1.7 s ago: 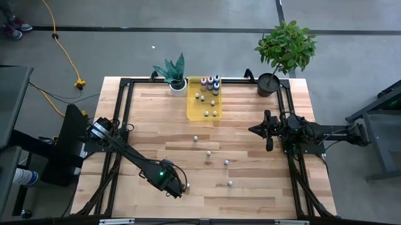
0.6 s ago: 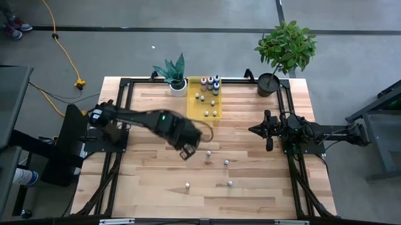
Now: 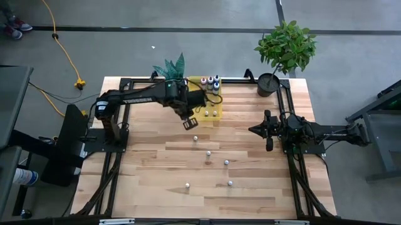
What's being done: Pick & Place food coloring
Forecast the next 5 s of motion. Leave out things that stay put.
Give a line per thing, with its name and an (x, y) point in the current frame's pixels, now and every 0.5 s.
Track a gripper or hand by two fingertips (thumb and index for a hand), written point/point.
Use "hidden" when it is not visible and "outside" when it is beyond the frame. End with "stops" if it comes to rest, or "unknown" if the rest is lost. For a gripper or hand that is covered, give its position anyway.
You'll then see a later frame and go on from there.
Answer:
small white-capped food coloring bottle: (197, 111) hidden hidden hidden hidden hidden hidden (193, 101) (193, 101) hidden hidden
human hand: outside outside outside outside (203, 224)/(201, 220) (203, 224)/(203, 220) (208, 224)/(208, 220) (212, 224)/(216, 221) outside outside outside
robot's left gripper: (187, 111)/(188, 113) (193, 108)/(193, 109) (196, 107)/(197, 108) (193, 103)/(194, 104) (192, 100)/(193, 101) (192, 99)/(194, 101) (193, 94)/(197, 98) (205, 91)/(209, 96) (204, 105)/(206, 111) (200, 119)/(202, 126) (190, 127)/(192, 134)

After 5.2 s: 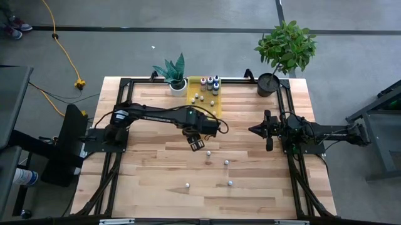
robot's left gripper: (189, 129)/(192, 135) (190, 133)/(194, 138) (195, 134)/(198, 139) (194, 134)/(199, 139) (194, 133)/(198, 138) (194, 135)/(197, 140) (193, 135)/(197, 140) (194, 136)/(196, 139) (196, 136)/(197, 138) (197, 135)/(198, 136) (200, 119)/(201, 120)

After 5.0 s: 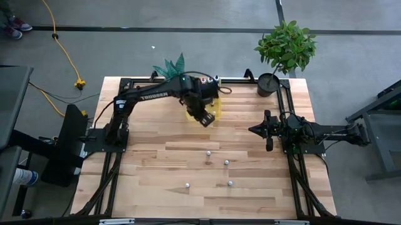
small white-capped food coloring bottle: hidden (192, 112) (198, 110) hidden hidden hidden hidden hidden (199, 104) hidden hidden
human hand: outside outside outside (221, 224)/(225, 223) (219, 224)/(222, 222) (216, 224)/(218, 221) (212, 224)/(214, 220) outside outside outside outside
robot's left gripper: (200, 119)/(201, 120) (191, 109)/(192, 110) (196, 107)/(198, 108) (200, 103)/(202, 104) (199, 99)/(201, 99) (198, 100)/(200, 101) (198, 102)/(200, 102) (197, 101)/(201, 103) (200, 95)/(206, 99) (198, 96)/(201, 103) (200, 121)/(199, 130)

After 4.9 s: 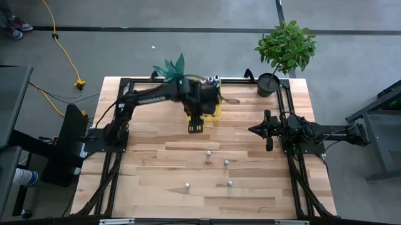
robot's left gripper: (199, 115)/(199, 123) (202, 146)/(200, 154) (207, 148)/(203, 155) (212, 148)/(209, 156) (212, 149)/(209, 157) (210, 150)/(207, 156) (210, 151)/(209, 154) (208, 150)/(208, 152) (205, 137)/(206, 139) (199, 121)/(200, 121) (194, 107)/(195, 108)

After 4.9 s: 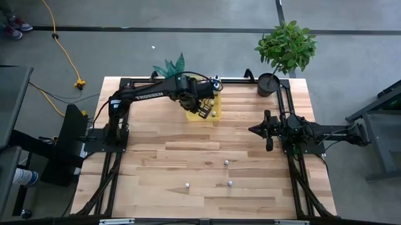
robot's left gripper: (192, 108)/(193, 108) (195, 107)/(196, 107) (192, 104)/(193, 104) (193, 107)/(194, 107) (194, 105)/(195, 105) (193, 103)/(194, 103) (191, 102)/(195, 104) (190, 99)/(195, 101) (199, 93)/(203, 96) (207, 98)/(210, 102) (192, 120)/(200, 127)

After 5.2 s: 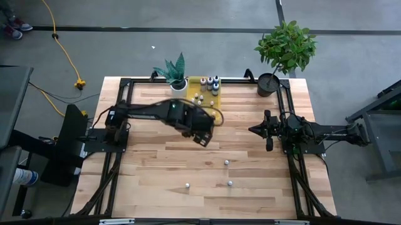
robot's left gripper: (190, 128)/(199, 134) (176, 155)/(187, 160) (173, 181)/(183, 186) (180, 186)/(189, 191) (183, 181)/(192, 187) (182, 181)/(191, 187) (182, 181)/(191, 187) (183, 182)/(189, 186) (187, 185)/(188, 186) (191, 188)/(192, 189) (192, 166)/(194, 167)

